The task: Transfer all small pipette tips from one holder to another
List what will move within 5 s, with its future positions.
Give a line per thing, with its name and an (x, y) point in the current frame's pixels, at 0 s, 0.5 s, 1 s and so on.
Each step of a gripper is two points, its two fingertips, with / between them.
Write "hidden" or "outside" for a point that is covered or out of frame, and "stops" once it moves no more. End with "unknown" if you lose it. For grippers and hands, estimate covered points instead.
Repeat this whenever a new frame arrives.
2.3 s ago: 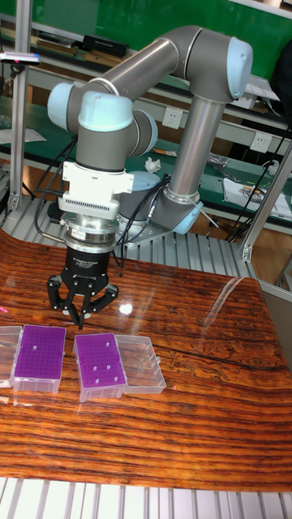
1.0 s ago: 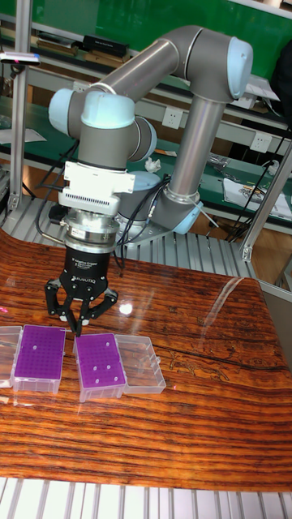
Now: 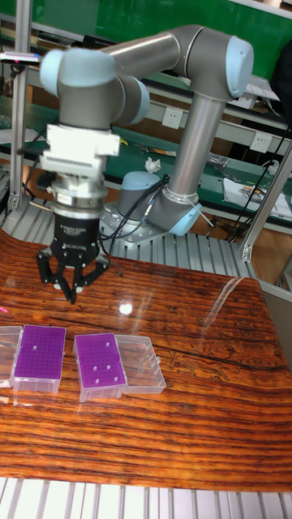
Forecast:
small clear pipette tip: (64, 299) (68, 296) (72, 292) (74, 293) (76, 293) (76, 294) (76, 297) (76, 299) (76, 302) (74, 305) (73, 308)
black two-finger gripper: (68, 300)/(73, 304) (72, 296)/(77, 299) (76, 291)/(81, 295) (78, 291)/(83, 295) (81, 291)/(86, 294) (81, 292)/(86, 295) (81, 294)/(86, 297) (80, 296)/(85, 299) (80, 298)/(85, 301) (78, 301)/(84, 304) (77, 304)/(83, 307)

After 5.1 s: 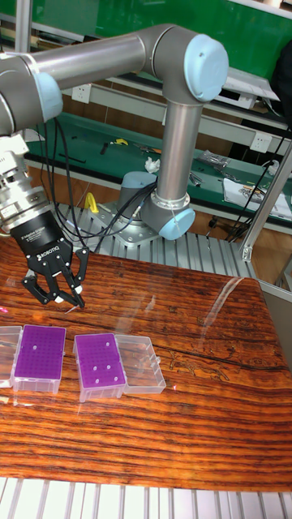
small clear pipette tip: (73, 309) (73, 308) (73, 308) (72, 309) (71, 312) (71, 314) (70, 316) (70, 318) (70, 319) (64, 320) (58, 321)
black two-finger gripper: (77, 305)/(83, 307) (76, 304)/(82, 307) (76, 304)/(81, 307) (75, 306)/(80, 308) (74, 309)/(79, 311) (73, 311)/(78, 313) (73, 313)/(78, 315) (73, 316)/(77, 317) (72, 316)/(77, 318) (67, 318)/(71, 320) (61, 319)/(66, 321)

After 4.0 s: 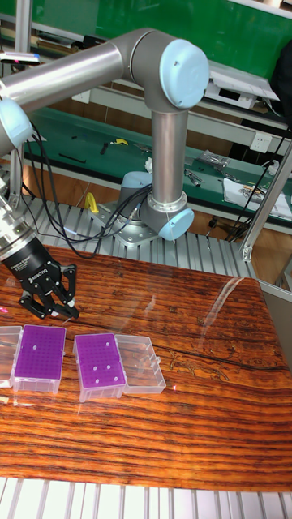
small clear pipette tip: (70, 319) (64, 320) (58, 321) (52, 322) (49, 323) (44, 324) (40, 324) (39, 322) (41, 319) (43, 316) (46, 314)
black two-finger gripper: (72, 316)/(77, 318) (67, 318)/(71, 320) (61, 319)/(66, 321) (56, 320)/(60, 323) (52, 321)/(56, 324) (47, 322)/(52, 325) (43, 322)/(48, 325) (42, 321)/(46, 323) (44, 318)/(48, 321) (46, 315)/(51, 318) (49, 314)/(53, 317)

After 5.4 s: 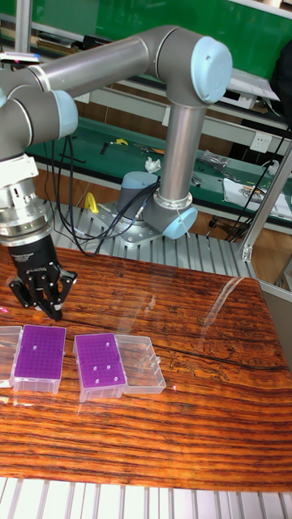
small clear pipette tip: (50, 319) (50, 322) (49, 326) (49, 324) (49, 323) (49, 323) (50, 323) (50, 323) (51, 324) (52, 326) (53, 328)
black two-finger gripper: (53, 318)/(57, 321) (53, 321)/(57, 324) (53, 324)/(57, 327) (52, 322)/(57, 325) (52, 321)/(57, 323) (53, 320)/(57, 322) (53, 320)/(58, 322) (54, 320)/(59, 322) (54, 321)/(59, 323) (55, 323)/(59, 324) (56, 324)/(60, 326)

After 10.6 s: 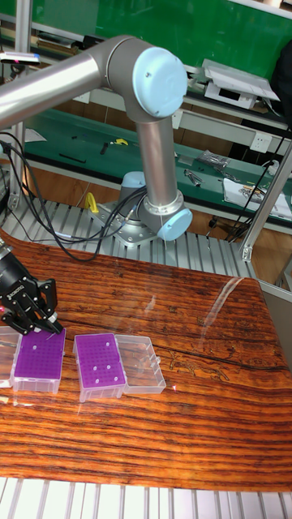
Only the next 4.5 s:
small clear pipette tip: (52, 335) (49, 335) (45, 335) (44, 334) (45, 333) (39, 330) (8, 322) (2, 320) stops
purple tip holder with clear lid: (35, 358) (34, 357) (32, 357) (32, 355) (31, 354) (28, 351) (15, 342) (12, 341) stops
black two-finger gripper: (55, 332)/(60, 333) (54, 332)/(59, 334) (52, 332)/(57, 334) (52, 334)/(57, 336) (52, 336)/(57, 338) (47, 333)/(53, 335) (17, 314)/(30, 316) (9, 302)/(23, 305) (13, 301)/(28, 303) (18, 302)/(34, 305)

